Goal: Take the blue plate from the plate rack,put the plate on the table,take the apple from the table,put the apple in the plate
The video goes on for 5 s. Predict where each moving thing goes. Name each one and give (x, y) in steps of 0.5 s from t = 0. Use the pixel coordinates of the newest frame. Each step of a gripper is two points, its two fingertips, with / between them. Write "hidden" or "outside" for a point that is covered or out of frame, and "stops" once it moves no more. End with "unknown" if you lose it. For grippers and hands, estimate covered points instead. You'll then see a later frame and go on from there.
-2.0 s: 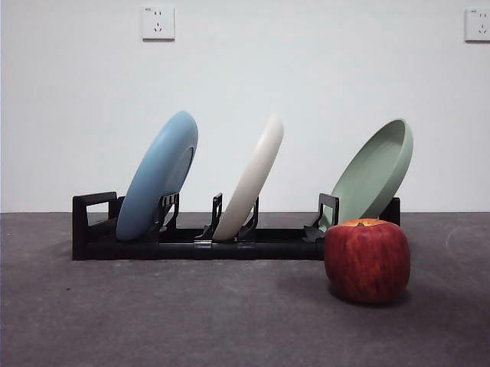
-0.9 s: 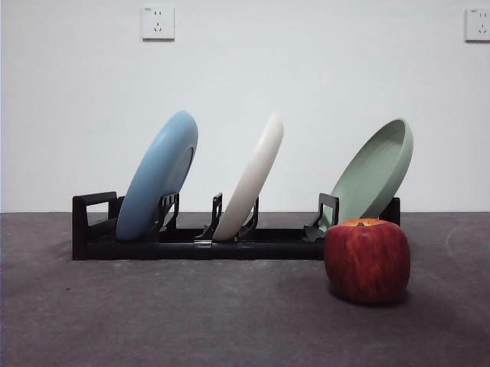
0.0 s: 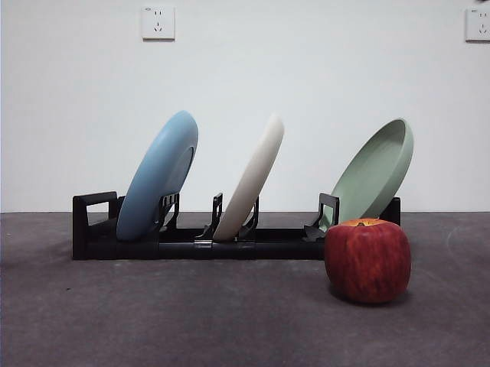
blue plate: (157, 176) (157, 176) (157, 176) (157, 176) (159, 132) (148, 37) (88, 45) (129, 213) (158, 278) (159, 287) (159, 287)
left gripper: outside (36, 50)/(65, 20) (123, 98)/(164, 68) (165, 132)/(195, 118) (182, 127)/(194, 123) outside outside (175, 201)/(184, 206) (200, 215)/(229, 244) outside outside
right gripper: outside (436, 26)/(481, 60) (432, 24)/(484, 62) (432, 24)/(484, 62) (432, 24)/(484, 62) (434, 26)/(485, 65) (443, 37)/(488, 78) (443, 37)/(488, 78) (438, 35)/(488, 76) (377, 109)/(445, 132) (319, 234)/(402, 227)

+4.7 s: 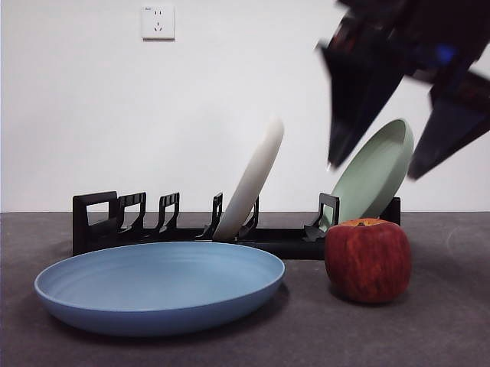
red apple: (367, 261) (365, 259) (264, 196) (169, 144) (170, 252) (165, 254) (158, 255) stops
left gripper: outside outside outside outside outside outside outside outside outside (63, 71)/(68, 63) (47, 47)/(52, 39)
right gripper: (332, 167)/(411, 178) (307, 288)/(392, 266) (209, 217)/(292, 210) (118, 158)/(198, 163) (124, 283)/(200, 254) (122, 232)/(203, 219) (129, 86)/(214, 109) outside outside (365, 80)/(369, 88) (365, 80)/(370, 89)

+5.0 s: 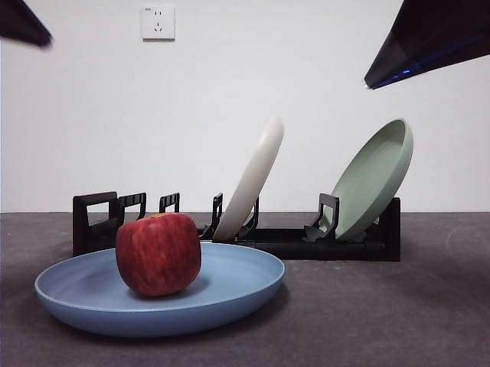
right gripper: (365, 80)/(370, 89) (365, 80)/(370, 89) (365, 80)/(370, 89) (365, 81)/(370, 89) (401, 64)/(405, 72) outside outside outside outside outside outside

